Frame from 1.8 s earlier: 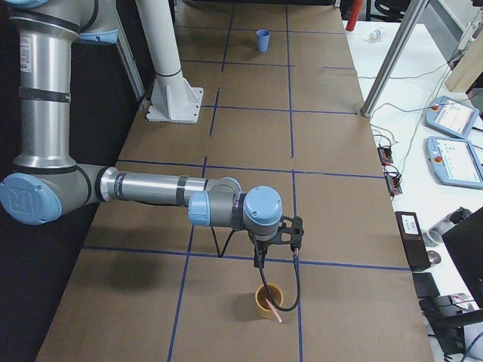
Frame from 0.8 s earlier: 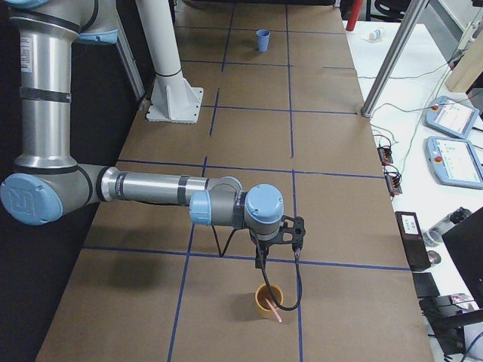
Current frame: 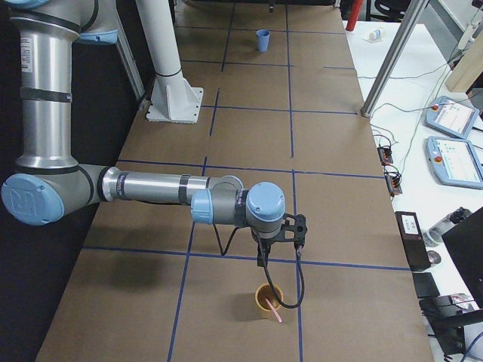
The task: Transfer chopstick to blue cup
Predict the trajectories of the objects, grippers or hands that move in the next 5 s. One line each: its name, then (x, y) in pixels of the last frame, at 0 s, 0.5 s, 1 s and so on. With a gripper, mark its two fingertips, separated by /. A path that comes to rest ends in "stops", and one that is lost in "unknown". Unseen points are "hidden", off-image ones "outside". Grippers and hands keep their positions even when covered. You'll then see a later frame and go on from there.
blue cup: (263, 40) (263, 40) (263, 40) (263, 40) (263, 40) (267, 38) (270, 45) (269, 67) (266, 84) (263, 99) (263, 99)
robot's left gripper: (272, 8)/(271, 13) (266, 22)/(265, 27) (264, 28)/(263, 34) (263, 33)/(262, 38) (263, 36)/(262, 39) (265, 36)/(265, 36) (273, 34)/(273, 34) (269, 66)/(269, 66) (264, 86)/(264, 87) (262, 94)/(262, 94) (262, 93)/(262, 95)
robot's right gripper: (267, 231)/(264, 259) (267, 232)/(264, 260) (267, 232)/(264, 260) (267, 232)/(264, 260) (267, 232)/(264, 260) (268, 230)/(265, 258) (270, 222)/(268, 250) stops

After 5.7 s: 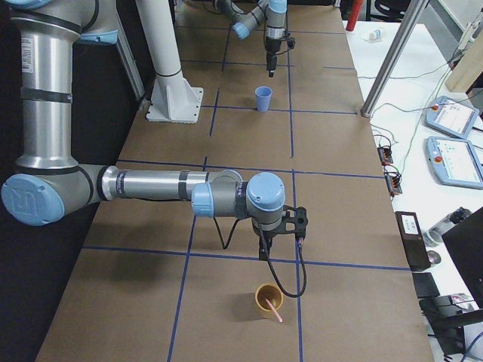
pink chopstick: (273, 310) (273, 310) (273, 310) hidden hidden hidden hidden hidden hidden (280, 295) (284, 255)
robot's left gripper: (268, 73)/(270, 79) (272, 54)/(275, 59) (273, 52)/(275, 57) (273, 53)/(275, 58) (273, 53)/(275, 58) (273, 54)/(275, 59) (272, 55)/(274, 60) (272, 55)/(274, 61) (271, 56)/(273, 62) stops
robot's right gripper: (268, 226)/(266, 254) (266, 251)/(263, 280) (272, 273)/(267, 304) (280, 290)/(273, 321) (288, 293)/(281, 324) (289, 299)/(283, 323) (290, 307)/(289, 311) (304, 293)/(303, 296) (302, 292)/(302, 295) (295, 287)/(295, 291) (297, 253)/(297, 257)

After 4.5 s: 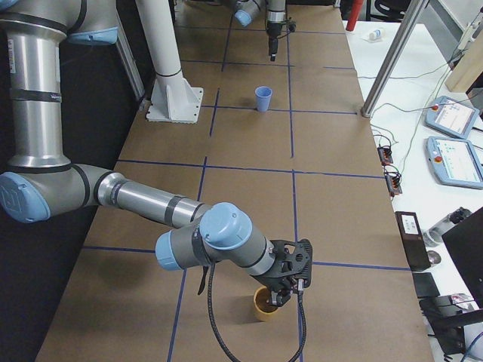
pink chopstick: (279, 299) (284, 259) (295, 200) (306, 139) (301, 105) (288, 86) (278, 74) (273, 75) (273, 80) (273, 86) (272, 88)
robot's left gripper: (270, 57)/(272, 62) (269, 58)/(271, 64) (268, 58)/(270, 63) (271, 51)/(273, 55) (281, 33)/(280, 39) (286, 15)/(282, 22) (286, 9)/(282, 16) stops
robot's right gripper: (295, 288)/(295, 291) (297, 260)/(297, 264) (308, 181)/(308, 183) (324, 121)/(324, 124) (313, 91)/(313, 93) (295, 72)/(295, 74) (283, 65)/(283, 66) (282, 64)/(282, 65) (274, 70)/(274, 71) (273, 70)/(273, 74) (274, 60)/(273, 72)

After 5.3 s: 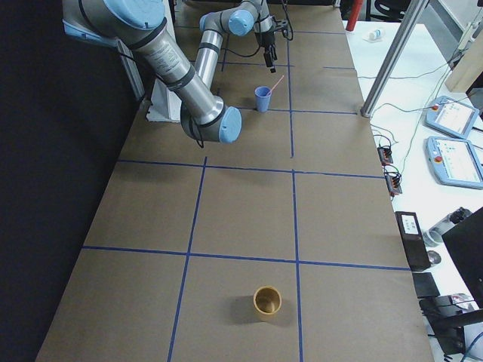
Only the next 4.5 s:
robot's left gripper: (288, 1)/(285, 9) outside/(280, 5) outside/(278, 4) outside/(275, 2) outside/(273, 2) outside/(273, 3) outside/(270, 1) stops
robot's right gripper: (275, 64)/(274, 76) (283, 90)/(284, 103) (293, 136)/(299, 153) (288, 190)/(294, 216) (272, 231)/(276, 259) (272, 234)/(272, 262) (277, 226)/(275, 254) (275, 228)/(274, 256) stops

